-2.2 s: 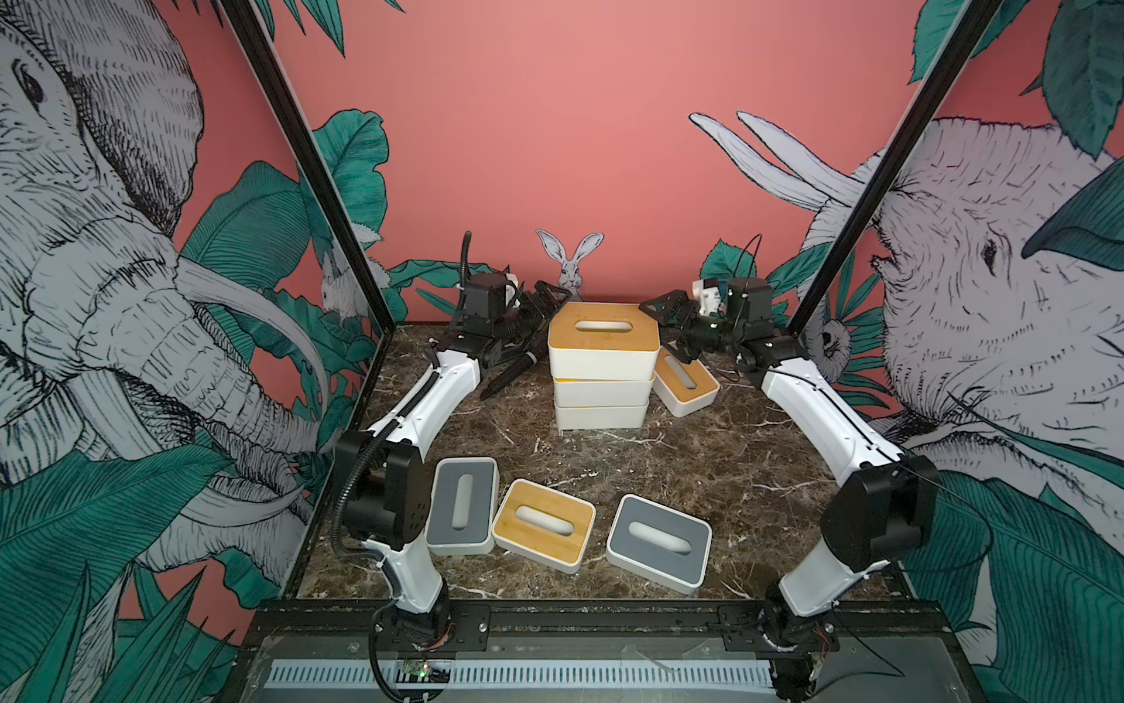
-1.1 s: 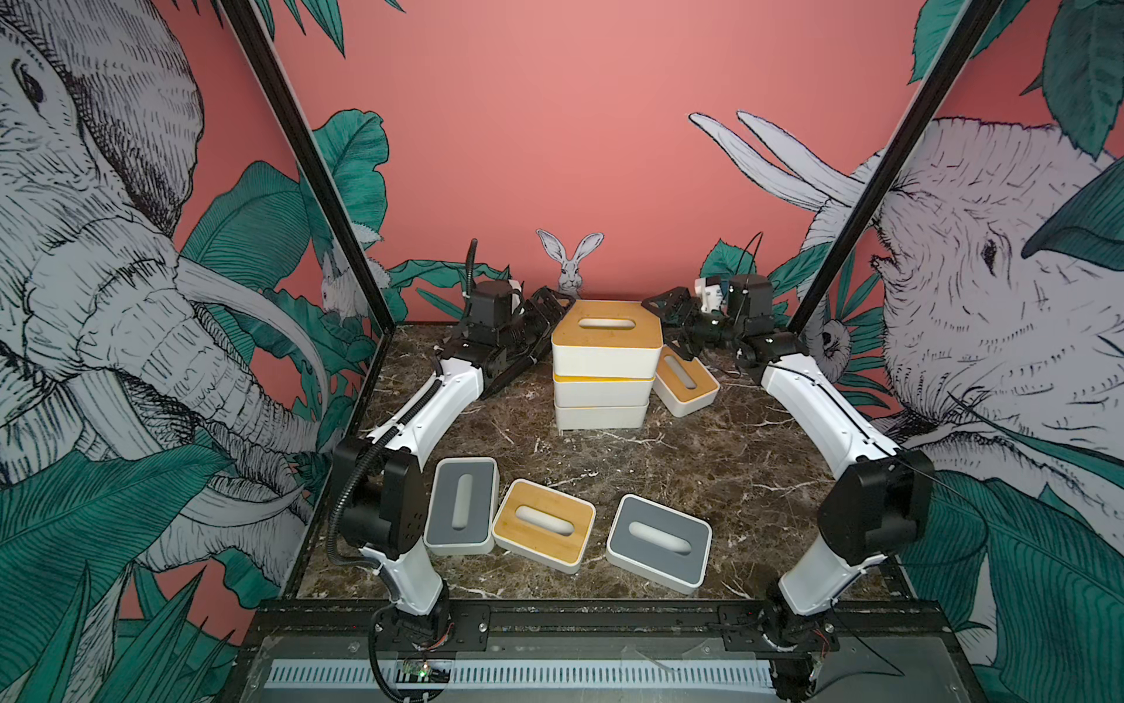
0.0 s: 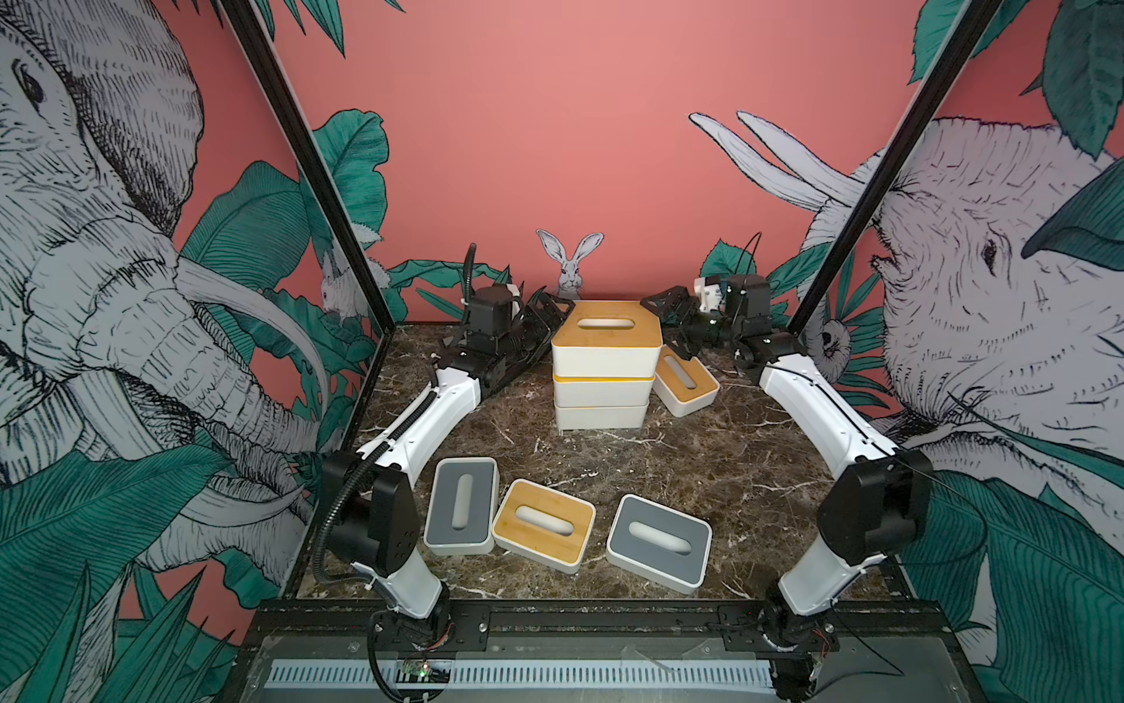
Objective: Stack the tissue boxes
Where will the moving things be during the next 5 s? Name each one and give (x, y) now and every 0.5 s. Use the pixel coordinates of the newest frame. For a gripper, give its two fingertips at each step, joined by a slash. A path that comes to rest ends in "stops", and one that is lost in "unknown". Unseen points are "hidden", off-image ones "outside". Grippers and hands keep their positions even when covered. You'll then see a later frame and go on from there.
robot's left gripper: (555, 334)/(576, 304) (555, 337)/(577, 307) (555, 339)/(577, 309) (555, 340)/(577, 310) (527, 321)/(551, 292) (486, 340)/(519, 316) (484, 377)/(520, 355) (482, 391)/(518, 371) (489, 413)/(525, 393) stops
robot's right gripper: (640, 301)/(656, 333) (640, 301)/(656, 333) (640, 301)/(655, 332) (640, 304)/(657, 336) (660, 299)/(677, 332) (689, 322)/(716, 352) (706, 379)/(745, 400) (698, 406)/(734, 434) (693, 505)/(741, 521) (690, 544)/(740, 552) (683, 548)/(727, 553)

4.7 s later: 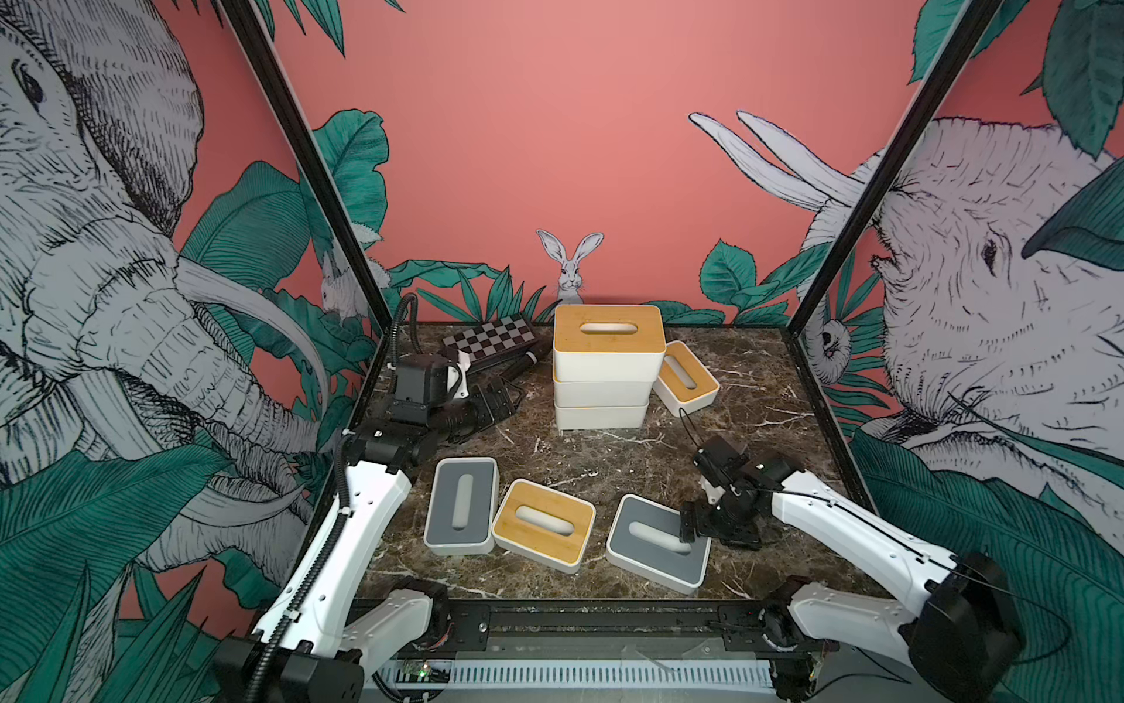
white tissue box with grey lid: (659, 543) (660, 542) (669, 530) (680, 515) (678, 503) (677, 495) stops
robot's left gripper: (489, 414)/(524, 393) (489, 415)/(523, 394) (490, 418)/(523, 395) (525, 431)/(558, 411) (580, 448)/(614, 432) (592, 457)/(626, 444) (606, 475)/(640, 467) (621, 479)/(653, 472) (633, 472)/(660, 466) stops
robot's right gripper: (682, 539)/(728, 546) (684, 547)/(726, 552) (685, 528)/(713, 537) (707, 522)/(725, 534) (705, 516)/(718, 531) stops

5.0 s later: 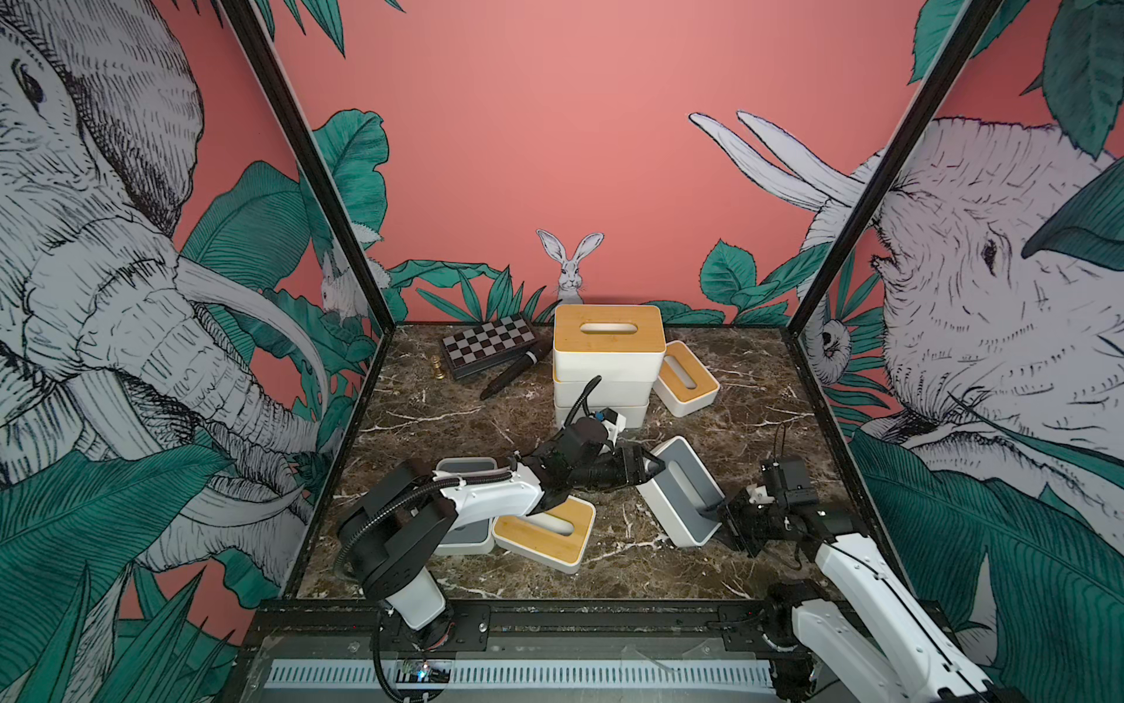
white tissue box with grey lid: (681, 490) (681, 490) (681, 489) (674, 488) (669, 485) (666, 475) (658, 466) (655, 446) (650, 363) (641, 319) (630, 293)
robot's left gripper: (639, 475)/(665, 467) (641, 476)/(661, 468) (638, 475)/(657, 466) (629, 479)/(647, 469) (625, 477)/(643, 466) (623, 467)/(640, 456) (609, 462)/(627, 453) (605, 439)/(624, 431) (594, 363)/(613, 354) (587, 321)/(604, 305) (579, 302)/(592, 281)
robot's right gripper: (701, 514)/(710, 530) (702, 514)/(710, 529) (702, 508)/(712, 527) (697, 491)/(716, 527) (704, 465)/(733, 503) (721, 444)/(757, 476) (725, 413)/(765, 443) (731, 394)/(759, 430) (726, 386)/(746, 423) (711, 380)/(727, 415) (695, 344)/(718, 364)

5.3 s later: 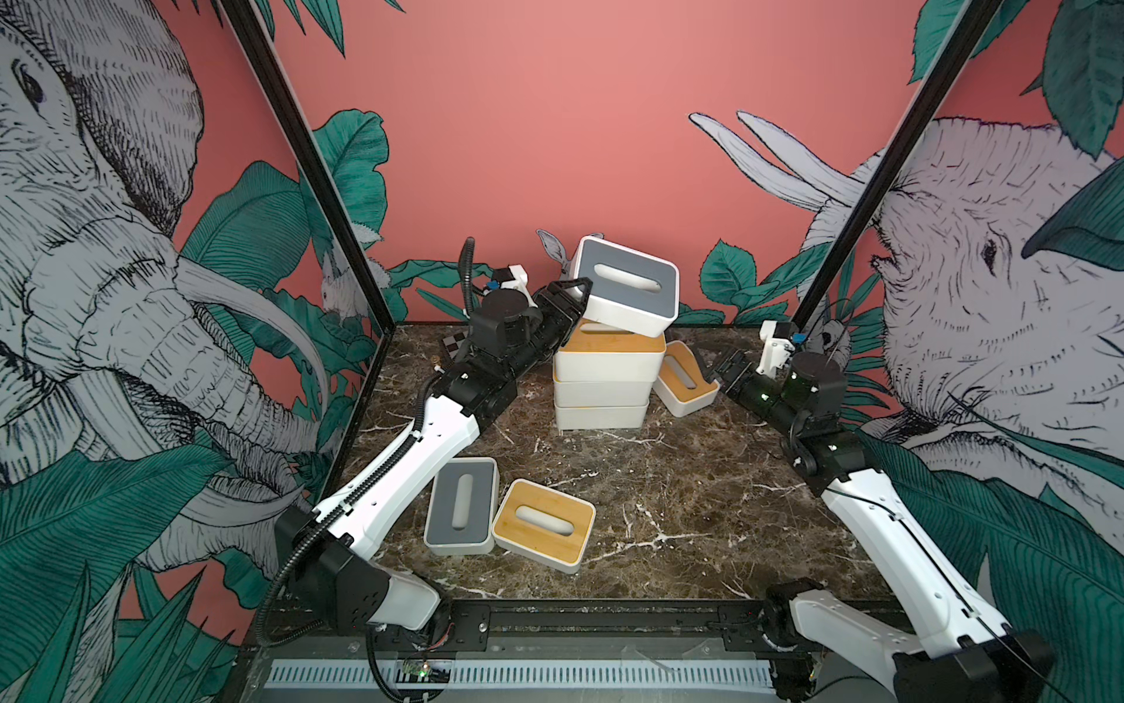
white tissue box with grey lid: (623, 286) (622, 294) (620, 297) (625, 307) (620, 313) stops
robot's left gripper: (576, 302)/(588, 280) (578, 310)/(590, 288) (578, 313)/(591, 290) (581, 321)/(596, 296) (574, 333)/(598, 300) (566, 333)/(597, 300) (548, 328)/(575, 296) (555, 357)/(563, 348) (583, 362)/(589, 355) (586, 347)/(592, 340) (589, 346)/(595, 338)
robot's right gripper: (694, 346)/(718, 365) (689, 347)/(713, 366) (686, 349)/(709, 367) (683, 349)/(706, 368) (679, 338)/(701, 357) (677, 345)/(699, 365) (679, 346)/(701, 365) (678, 338)/(704, 355) (642, 316)/(666, 332) stops

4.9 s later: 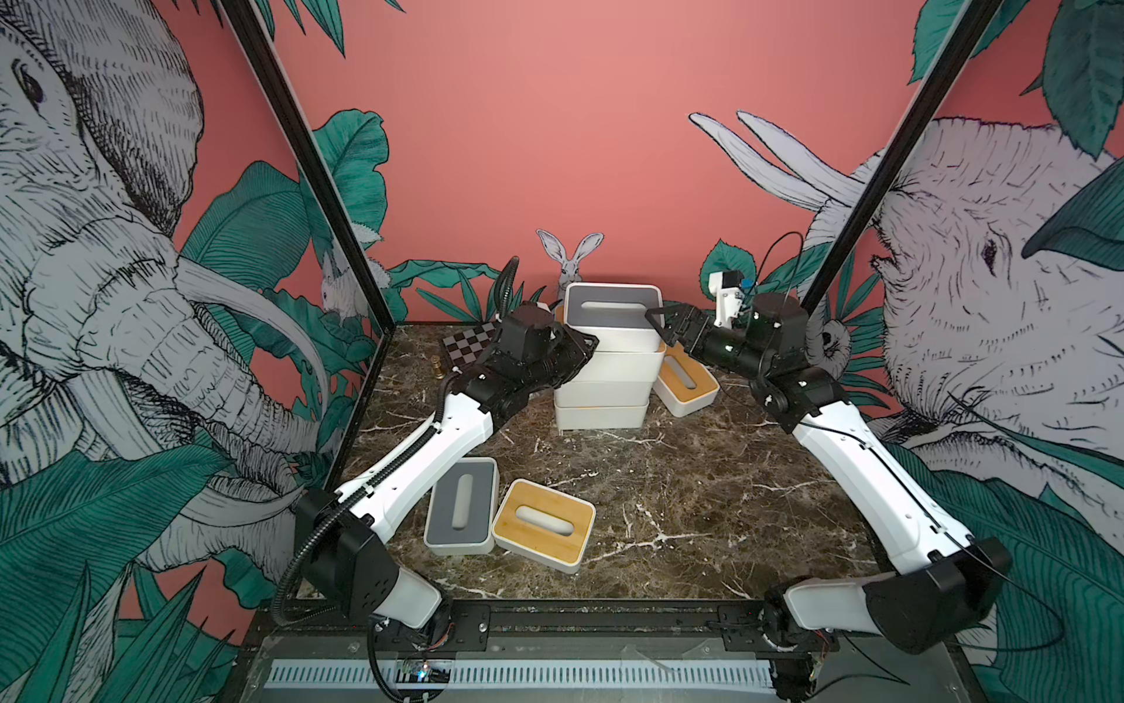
white tissue box with yellow lid: (544, 524) (544, 524) (544, 524) (544, 524) (544, 524) (544, 524) (544, 524) (548, 526) (551, 529) (560, 518) (574, 487)
robot's left gripper: (589, 346)/(595, 338) (575, 358)/(590, 345) (491, 452)/(529, 423) (484, 519)/(522, 484) (494, 535)/(529, 499) (505, 544)/(534, 510) (506, 546)/(530, 515) (507, 548)/(527, 520) (510, 544)/(526, 520) (520, 531)/(534, 509) (537, 501)/(549, 480)
robot's right gripper: (646, 314)/(671, 329) (663, 321)/(692, 336) (685, 343)/(714, 365) (685, 393)/(715, 411) (686, 424)/(714, 438) (691, 450)/(717, 461) (687, 463)/(712, 473) (688, 469)/(713, 479) (686, 472)/(710, 482) (682, 470)/(704, 481) (658, 477)/(677, 482)

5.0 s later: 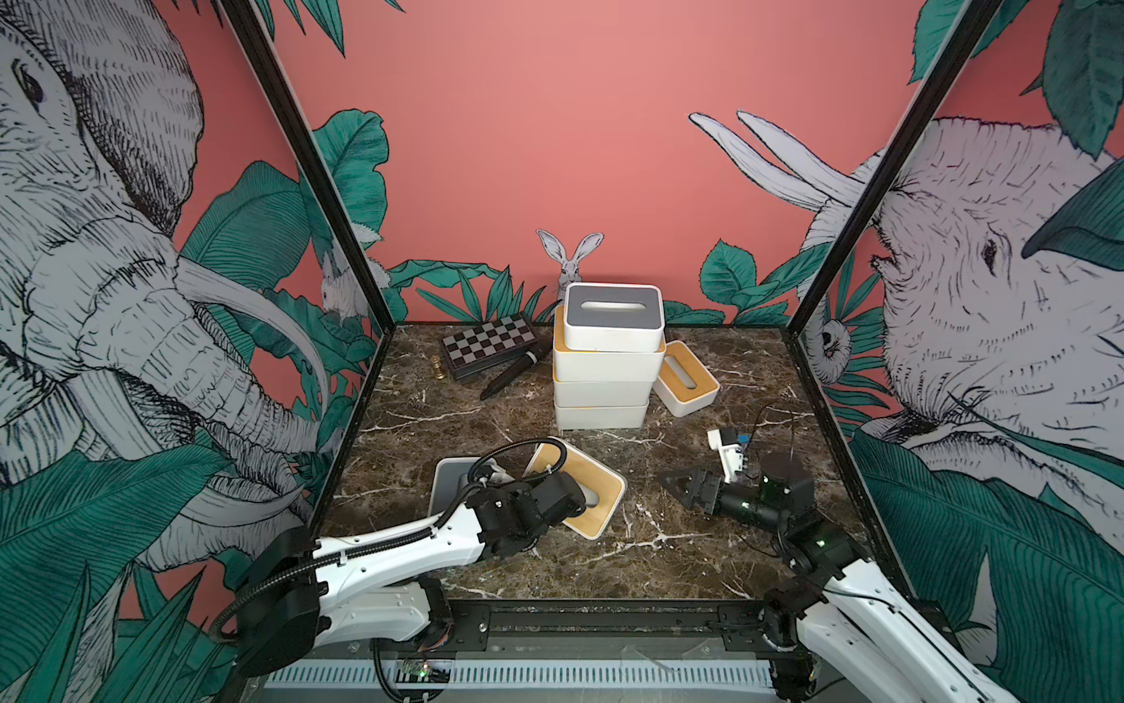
white tissue box with yellow lid: (574, 487) (578, 473) (578, 469) (581, 459) (583, 443) (583, 441) (583, 440) (585, 443) (588, 452) (594, 448) (607, 401)
robot's left gripper: (537, 501)/(549, 480) (540, 485)/(551, 465) (540, 482)/(551, 461) (542, 472)/(552, 451) (546, 460)/(554, 439) (547, 458)/(554, 437) (548, 457)/(555, 436) (549, 459)/(556, 437) (547, 462)/(559, 424) (525, 455)/(548, 420) (468, 427)/(506, 418)
robot's right gripper: (658, 477)/(677, 482) (622, 486)/(642, 481) (606, 481)/(626, 473) (599, 480)/(617, 471) (594, 482)/(609, 473) (597, 483)/(610, 475) (601, 482)/(613, 475) (603, 483)/(614, 477) (608, 485)/(621, 480) (618, 483)/(632, 478) (635, 447)/(648, 444)

